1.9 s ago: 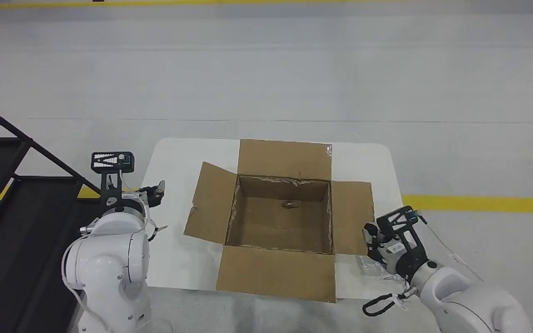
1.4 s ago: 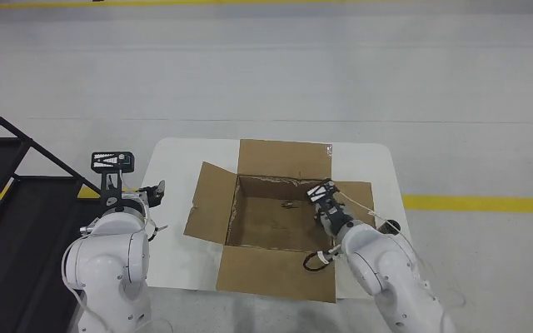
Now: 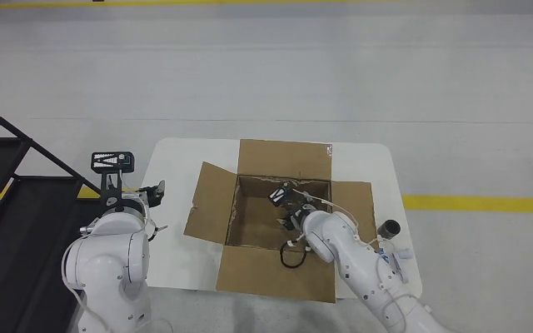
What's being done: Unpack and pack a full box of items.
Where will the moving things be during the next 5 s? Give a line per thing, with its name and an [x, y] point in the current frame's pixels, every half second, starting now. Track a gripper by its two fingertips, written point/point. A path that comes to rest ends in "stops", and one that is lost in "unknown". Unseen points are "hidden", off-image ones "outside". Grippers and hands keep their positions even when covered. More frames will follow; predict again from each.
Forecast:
open cardboard box: [280, 216] [280, 216] [280, 216] [280, 216] [277, 217] [272, 217] stops
right gripper: [277, 220]/[300, 203] [276, 223]/[296, 204] [277, 222]/[294, 203] [278, 220]/[293, 203] [275, 219]/[288, 203] [272, 218]/[284, 202] [274, 218]/[285, 200] [269, 218]/[279, 201] stops

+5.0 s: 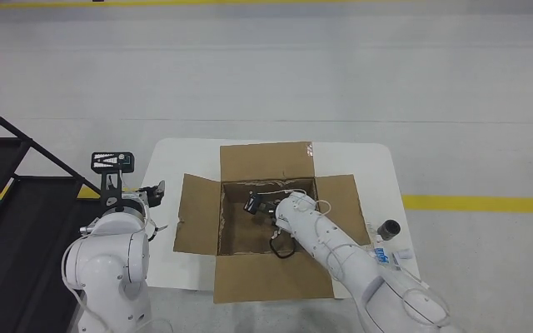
small brass-coloured item: hidden hidden hidden hidden hidden hidden hidden [272, 193] [310, 193] [358, 194] [406, 194]
right gripper: [272, 216]/[281, 201] [271, 216]/[279, 202] [271, 215]/[278, 203] [271, 214]/[278, 205] [271, 214]/[278, 206] [272, 214]/[278, 207] [270, 213]/[275, 206] [266, 203]/[271, 195] [304, 200]/[309, 193] [352, 200]/[358, 193] [400, 199]/[406, 193]

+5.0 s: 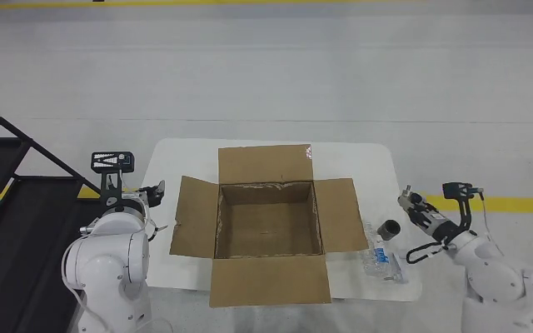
small brass-coloured item: [406, 194] [379, 231] [354, 260] [345, 261] stops
right gripper: [400, 199]/[406, 193] [373, 235]/[381, 230] [350, 264]/[358, 259] [342, 265]/[349, 260] [340, 265]/[348, 259] [352, 260]/[361, 252] [368, 252]/[376, 246] [385, 260]/[392, 253] [398, 270]/[406, 262] [395, 270]/[404, 263] [392, 269]/[402, 262]

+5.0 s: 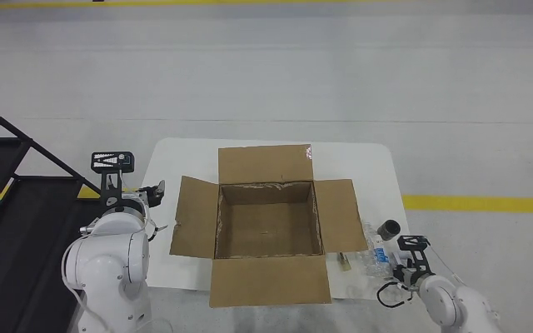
white miniature robot arm model: [400, 264] [399, 264] [413, 248] [401, 209] [318, 201] [282, 208] [266, 217] [244, 228] [241, 232] stops
right gripper: [392, 269]/[402, 262] [393, 267]/[401, 262] [407, 249]/[414, 244] [394, 206]/[401, 200] [312, 203]/[320, 197] [278, 212]/[285, 207] [261, 222]/[268, 216] [239, 234]/[247, 228] [243, 232]/[252, 226] [272, 211]/[282, 205] [296, 200]/[305, 193]

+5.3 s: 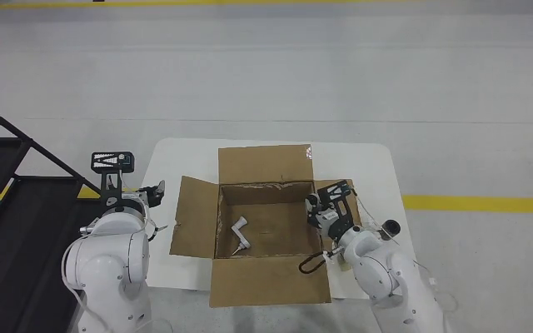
dark cylindrical cup: [388, 230] [388, 230] [388, 230] [388, 230] [388, 230] [388, 230] [388, 230] [389, 230] [391, 221] [394, 181] [379, 191]
right gripper: [306, 201]/[313, 196] [435, 204]/[445, 196] [429, 205]/[438, 195] [419, 212]/[427, 203] [407, 221]/[413, 213] [395, 230]/[400, 223] [393, 230]/[397, 223] [390, 230]/[395, 223] [390, 221]/[394, 215] [397, 185]/[401, 176] [386, 196]/[389, 188]

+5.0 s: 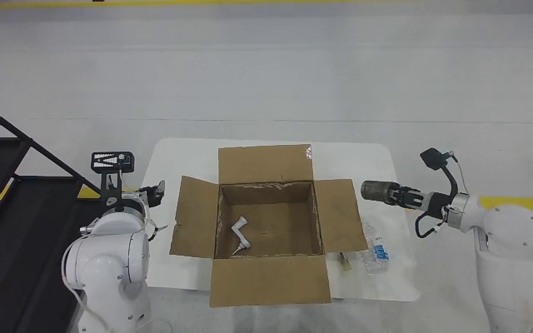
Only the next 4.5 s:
dark cylindrical cup: [379, 191] [337, 201] [284, 218] [279, 222] [262, 232] [257, 231] stops
right gripper: [386, 196]/[389, 188] [343, 204]/[345, 196] [283, 220]/[286, 212] [278, 223]/[282, 216] [261, 234]/[265, 228] [258, 233]/[262, 226] [256, 233]/[261, 225] [267, 227]/[274, 218] [299, 212]/[307, 202] [330, 197]/[340, 186]

